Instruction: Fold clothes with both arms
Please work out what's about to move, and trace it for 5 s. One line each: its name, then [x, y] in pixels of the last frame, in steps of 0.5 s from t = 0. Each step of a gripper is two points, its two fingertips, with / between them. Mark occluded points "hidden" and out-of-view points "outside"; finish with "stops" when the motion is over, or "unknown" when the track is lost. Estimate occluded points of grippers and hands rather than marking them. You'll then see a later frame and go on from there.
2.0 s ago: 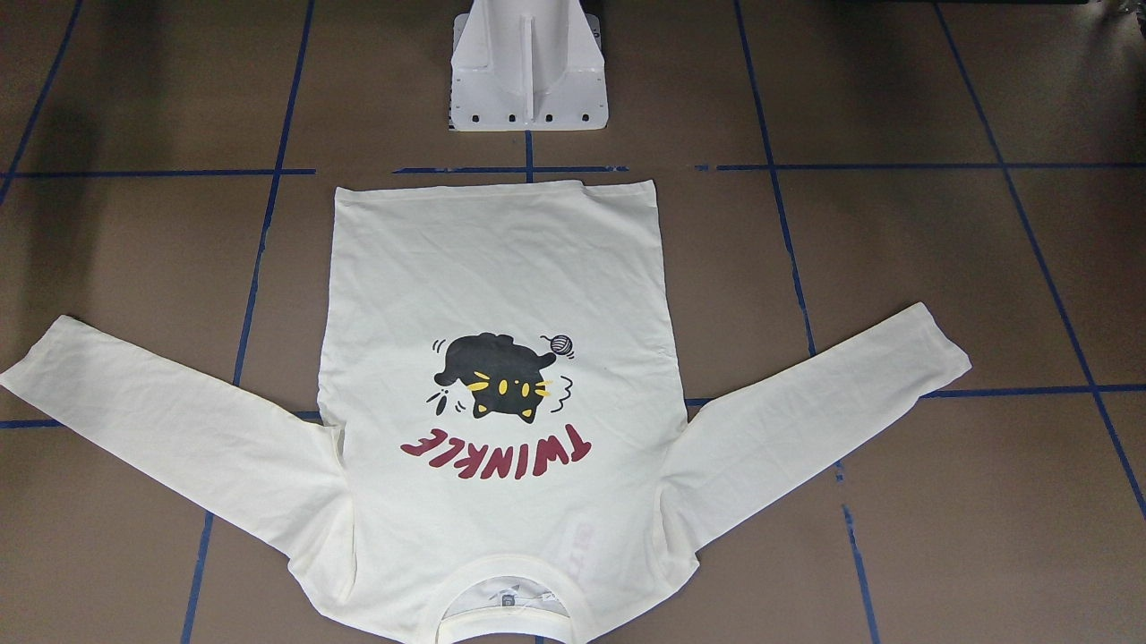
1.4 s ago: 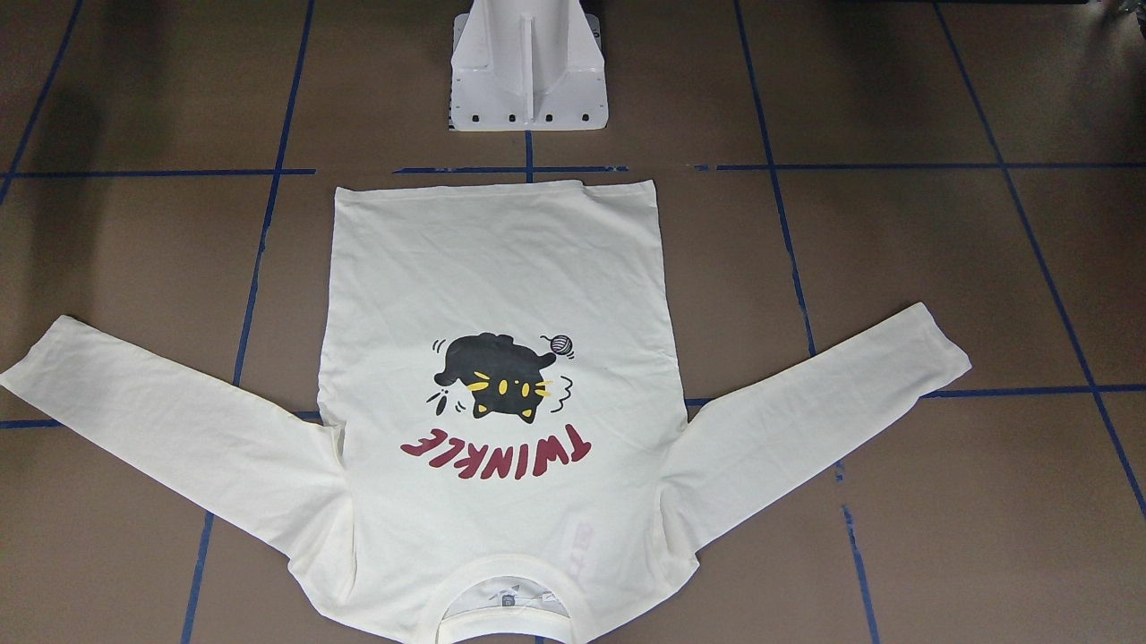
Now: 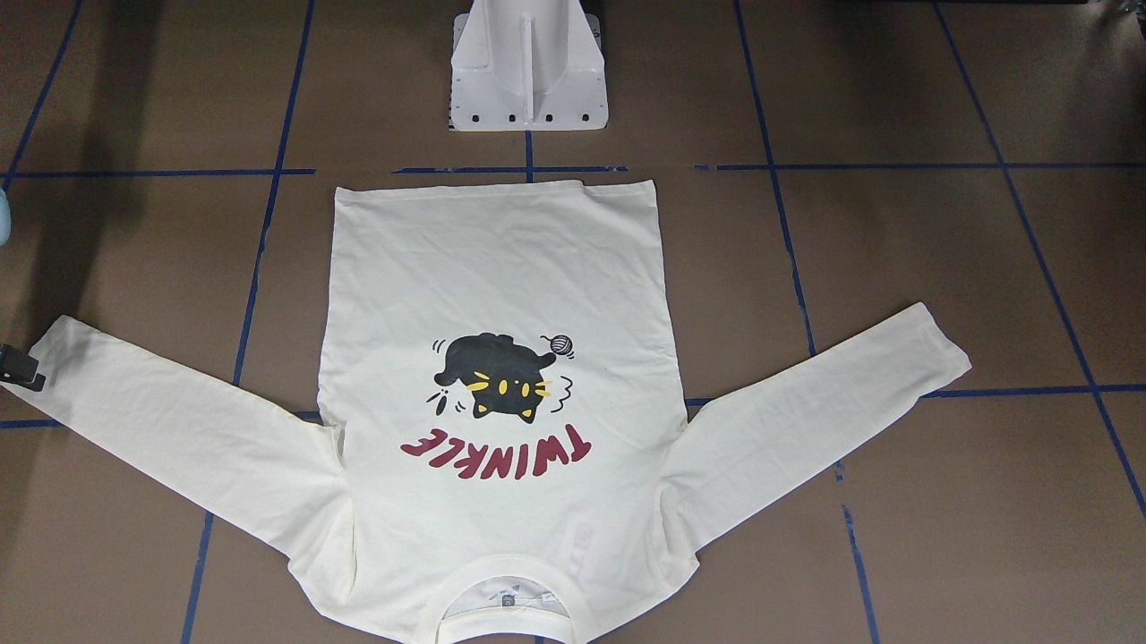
white long-sleeved shirt: [500, 420] [500, 420] [501, 420] [510, 420] [524, 419] stops
robot's left gripper: outside outside outside outside outside outside/[1106, 275] [1024, 328]/[962, 318] [992, 355]/[940, 351] [981, 365]/[942, 362] [948, 364]/[946, 364] [843, 334]/[842, 334]
robot's right gripper: [34, 388]/outside [20, 380]/outside [48, 382]/[47, 382] [318, 404]/[318, 404] [638, 374]/[637, 374] [733, 353]/[697, 357] [714, 306]/[639, 312] [565, 299]/[496, 305] [551, 298]/[483, 304] [543, 302]/[475, 307] [466, 295]/[399, 300]

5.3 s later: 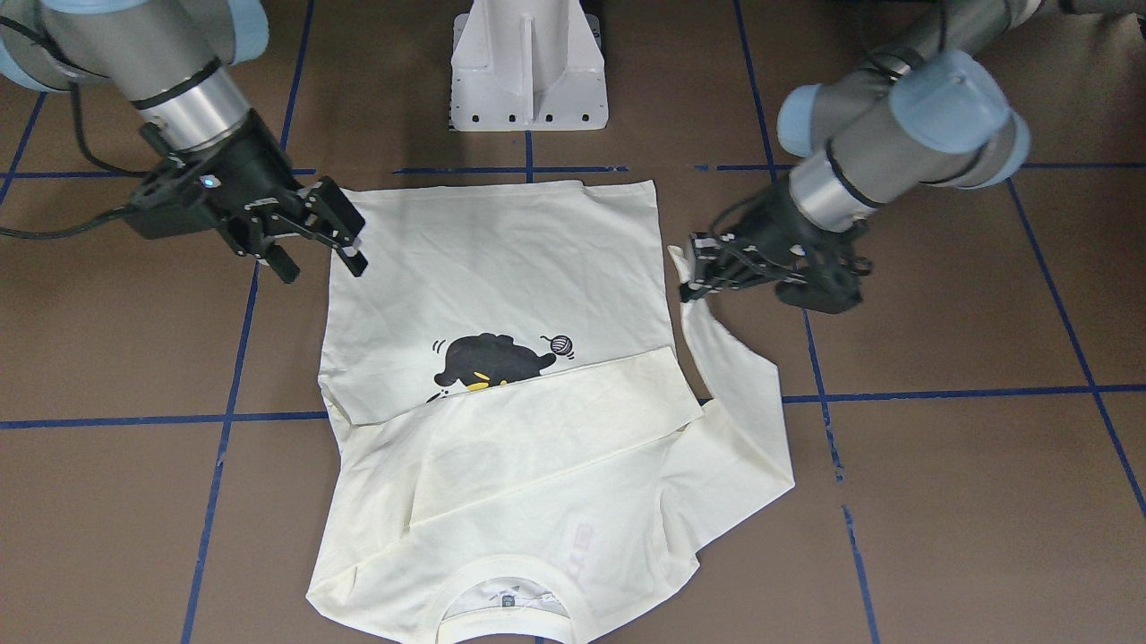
white long-sleeved shirt: [519, 417] [509, 416] [499, 415] stops
robot's left gripper: [693, 302]/[691, 301] [406, 285]/[405, 284] [323, 315]/[309, 313] [431, 313]/[370, 302] [612, 275]/[561, 265] [666, 258]/[614, 247] [669, 256]/[616, 245] [669, 253]/[615, 242] [669, 251]/[614, 239] [669, 251]/[613, 239] [651, 219]/[601, 218]
robot's right gripper: [367, 275]/[302, 282] [169, 246]/[102, 255] [107, 235]/[40, 244] [169, 228]/[108, 237] [311, 205]/[259, 205] [372, 182]/[329, 175] [369, 181]/[331, 169] [363, 193]/[327, 181] [359, 198]/[326, 187] [344, 198]/[342, 197] [347, 192]/[346, 191]

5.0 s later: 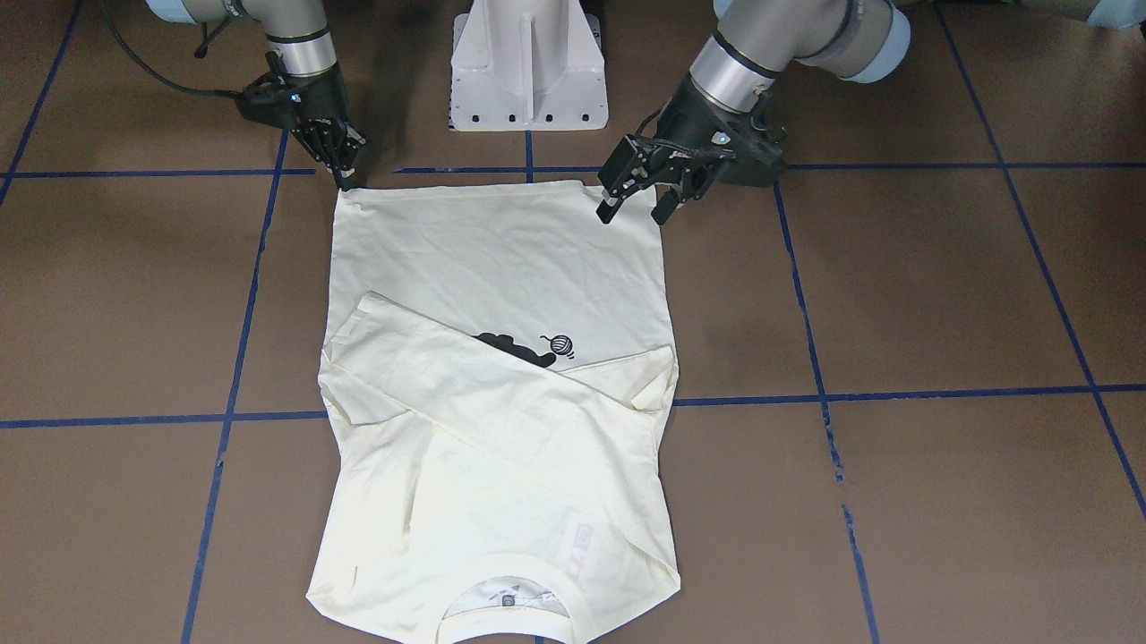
white long-sleeved shirt: [496, 415] [496, 415] [496, 415] [496, 415] [496, 415] [496, 414] [496, 413] [508, 390] [520, 368] [530, 354] [532, 384]
robot's left gripper: [652, 221]/[601, 219] [664, 184]/[620, 194] [683, 189]/[645, 201] [673, 186]/[640, 196] [667, 183]/[637, 192] [656, 186]/[644, 190] [643, 175]/[642, 176] [667, 128]/[667, 129] [662, 101]/[662, 101] [665, 188]/[664, 188] [704, 334]/[704, 334]
robot's right gripper: [347, 192]/[346, 192] [342, 191]/[341, 191] [343, 192]/[342, 191] [346, 191]/[345, 191] [346, 191]/[345, 191] [347, 190]/[346, 190] [349, 187]/[348, 187] [365, 154]/[364, 154] [369, 117]/[368, 117] [378, 193]/[377, 193] [356, 345]/[355, 345]

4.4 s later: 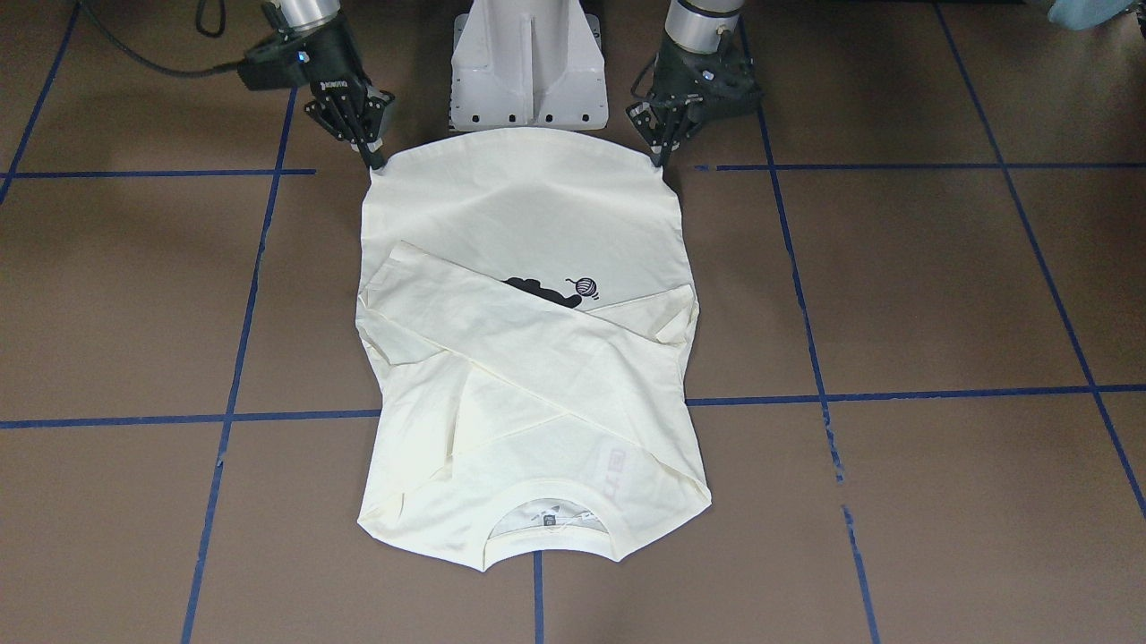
white long-sleeved shirt: [530, 349] [532, 379] [533, 408] [538, 422] [543, 430] [546, 435] [546, 435] [546, 435] [546, 435] [530, 416] [494, 374]
robot's left gripper: [658, 165]/[658, 165] [701, 308]/[701, 308] [722, 433]/[722, 433] [753, 472]/[753, 472] [760, 477]/[757, 478] [764, 478]/[748, 480] stops
robot's right gripper: [378, 170]/[377, 170] [361, 320]/[359, 320] [343, 445]/[342, 445] [342, 501]/[341, 500] [348, 514]/[346, 513] [384, 490]/[350, 481] [396, 396]/[361, 388] [367, 374]/[334, 363] [376, 359]/[344, 349] [371, 340]/[368, 339] [365, 290]/[364, 289]

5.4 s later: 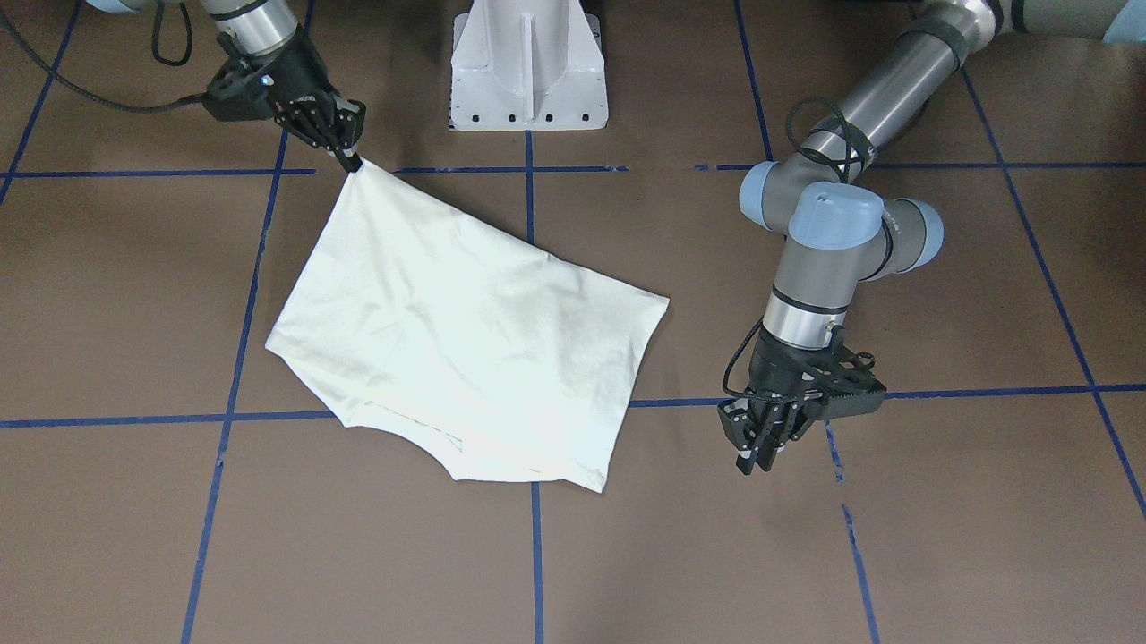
white long-sleeved shirt: [464, 340] [451, 307] [439, 274] [436, 265] [436, 265] [437, 265] [452, 274] [480, 296] [522, 354] [544, 386] [544, 386]
robot's left gripper: [761, 471]/[743, 474] [720, 418]/[699, 419] [648, 300]/[629, 301] [625, 259]/[603, 263] [621, 259]/[605, 263] [619, 264]/[607, 267] [620, 276]/[614, 278] [654, 338]/[652, 338] [668, 488]/[666, 489] [656, 440]/[639, 443] [667, 392]/[649, 394]
robot's right gripper: [357, 175]/[356, 175] [381, 76]/[380, 77] [396, 98]/[354, 102] [384, 163]/[333, 165] [382, 174]/[331, 174] [381, 174]/[331, 174] [381, 173]/[331, 174] [382, 172]/[332, 172] [407, 170]/[357, 173] [457, 206]/[412, 202] [469, 239]/[437, 232]

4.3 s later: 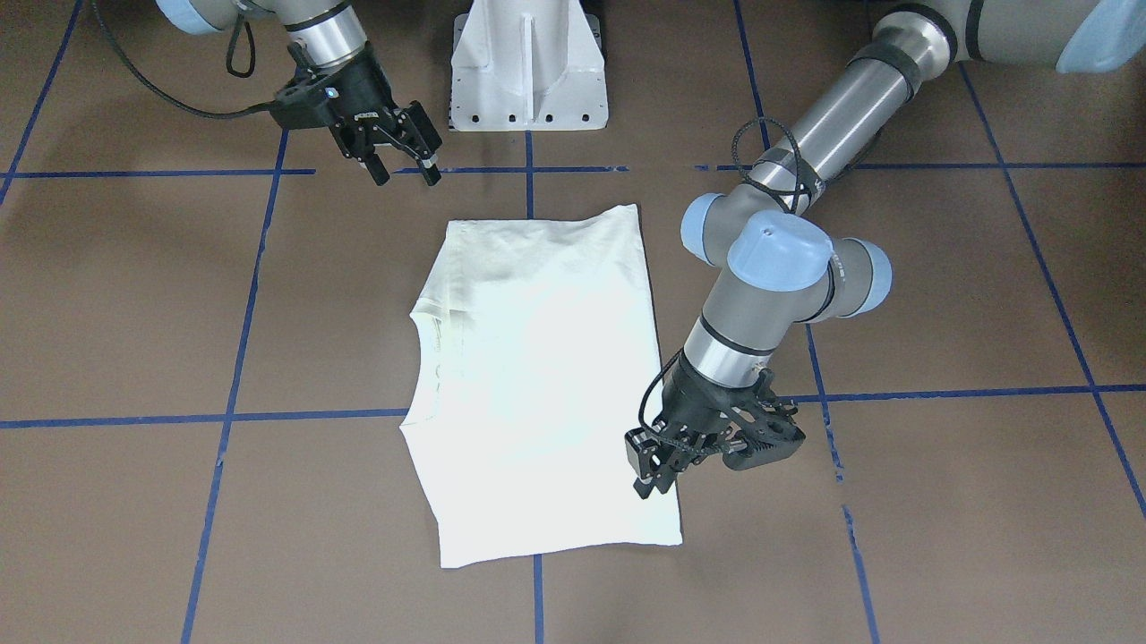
robot's left gripper: [654, 492]/[648, 494] [666, 400]/[648, 401] [667, 391]/[648, 392] [667, 390]/[648, 391] [667, 390]/[648, 391] [670, 390]/[651, 391] [672, 390]/[654, 391] [672, 390]/[654, 392] [672, 390]/[654, 391] [663, 345]/[645, 347] [646, 248]/[627, 249]
robot's right gripper: [433, 186]/[385, 186] [471, 228]/[432, 221] [465, 246]/[434, 239] [462, 248]/[432, 240] [458, 247]/[438, 241] [462, 246]/[442, 241] [460, 249]/[439, 244] [457, 251]/[440, 247] [451, 248]/[449, 247] [458, 234]/[457, 233] [456, 231]/[455, 231]

